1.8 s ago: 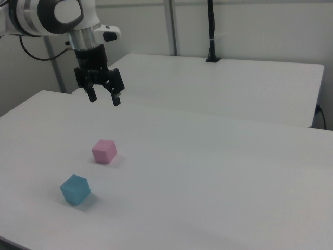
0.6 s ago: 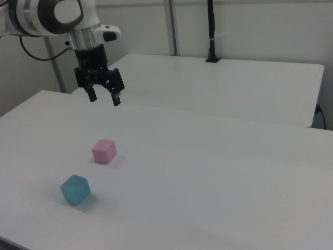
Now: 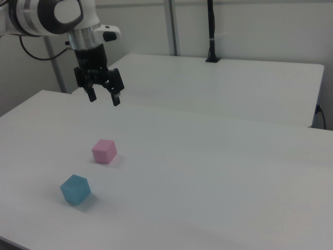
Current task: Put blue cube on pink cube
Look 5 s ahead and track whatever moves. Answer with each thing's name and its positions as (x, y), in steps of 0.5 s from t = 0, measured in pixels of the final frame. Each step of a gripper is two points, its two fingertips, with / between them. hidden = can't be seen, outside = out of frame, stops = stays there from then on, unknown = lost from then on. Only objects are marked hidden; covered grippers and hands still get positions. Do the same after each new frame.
blue cube: (75, 190) (75, 190) (75, 190) (75, 190) (75, 190) (75, 190) (75, 190) (75, 190) (76, 184) (76, 176) (78, 150)
gripper: (117, 105)/(95, 101) (97, 100)/(75, 96) (73, 98)/(51, 95) (61, 123)/(38, 118) (67, 153)/(45, 148) (74, 174)/(53, 168) (83, 179)/(62, 173) (84, 189)/(65, 182) (83, 198)/(66, 192) (82, 189)/(70, 185) (82, 156)/(69, 152)

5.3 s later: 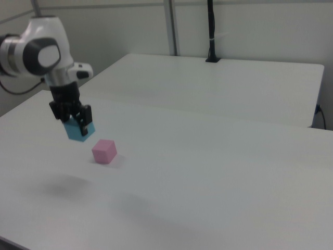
blue cube: (79, 128) (86, 118) (93, 117) (99, 123) (99, 127) (99, 132) (99, 136) (101, 138) stops
gripper: (85, 135)/(71, 132) (89, 121)/(74, 118) (103, 121)/(90, 119) (105, 130)/(92, 128) (104, 136)/(91, 134) (104, 139)/(91, 137) (105, 143)/(93, 141) (107, 144)/(92, 142) (109, 143)/(91, 141) (108, 128)/(88, 127) (110, 106)/(89, 103)

